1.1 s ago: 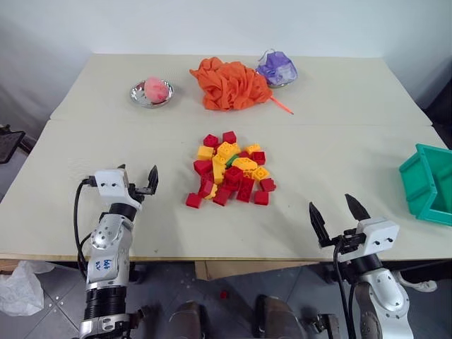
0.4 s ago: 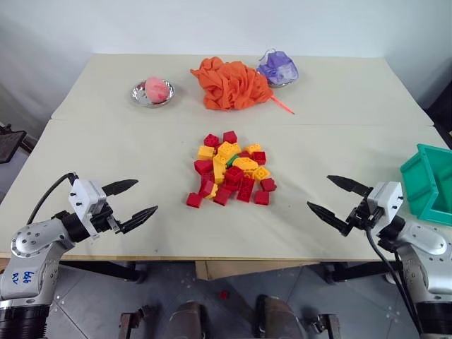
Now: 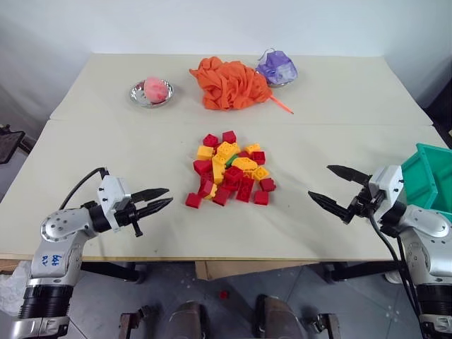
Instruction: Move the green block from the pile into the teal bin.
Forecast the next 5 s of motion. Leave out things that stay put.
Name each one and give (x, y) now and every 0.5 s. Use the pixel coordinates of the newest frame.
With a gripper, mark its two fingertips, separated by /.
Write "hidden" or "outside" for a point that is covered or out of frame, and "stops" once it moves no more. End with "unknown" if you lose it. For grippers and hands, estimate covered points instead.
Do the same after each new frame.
green block: (231, 160) (228, 160) hidden (212, 160) (210, 166) (212, 165) (210, 165) (207, 165) (209, 157) (302, 121) (415, 109)
curved yellow block: (219, 169) (216, 169) (212, 170) (203, 173) (201, 177) (203, 177) (198, 177) (193, 178) (189, 179) (195, 179) (201, 178)
small red block: (203, 167) (200, 167) (196, 167) (186, 170) (182, 173) (184, 172) (178, 174) (172, 175) (167, 177) (170, 176) hidden
small yellow block: (226, 150) (223, 150) (219, 150) (228, 141) (236, 136) (238, 135) (236, 135) (233, 134) (232, 135) (240, 135) (245, 135)
long yellow block: (244, 165) (242, 164) hidden (232, 166) (239, 173) (240, 174) hidden hidden hidden (241, 174) (246, 174)
long red block: (245, 189) (242, 189) (239, 190) (234, 192) (243, 201) (245, 201) (243, 201) (242, 201) (239, 201) (246, 201) (250, 201)
left gripper: (169, 190)/(173, 198) (166, 189)/(174, 203) (164, 177)/(181, 203) (161, 170)/(182, 195) (159, 173)/(179, 197) (150, 177)/(170, 201) (149, 179)/(169, 205) (149, 182)/(168, 208) (152, 181)/(171, 208) (190, 172)/(206, 203) (222, 163)/(237, 194)
right gripper: (308, 191)/(326, 166) (261, 177)/(266, 166) (204, 159)/(209, 153) (219, 155)/(222, 152) (240, 177)/(243, 173) (289, 185)/(295, 169) (251, 181)/(258, 164) (214, 177)/(221, 159) (202, 165)/(211, 149) (288, 126)/(307, 111) (388, 120)/(417, 106)

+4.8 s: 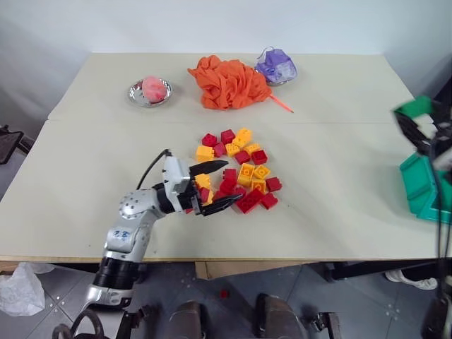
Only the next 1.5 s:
left gripper: (228, 162)/(243, 195) (213, 163)/(228, 194) (199, 163)/(213, 193) (174, 165)/(190, 193)
right gripper: (393, 112)/(422, 100) (380, 132)/(410, 115) (367, 152)/(398, 130) (338, 181)/(362, 155)

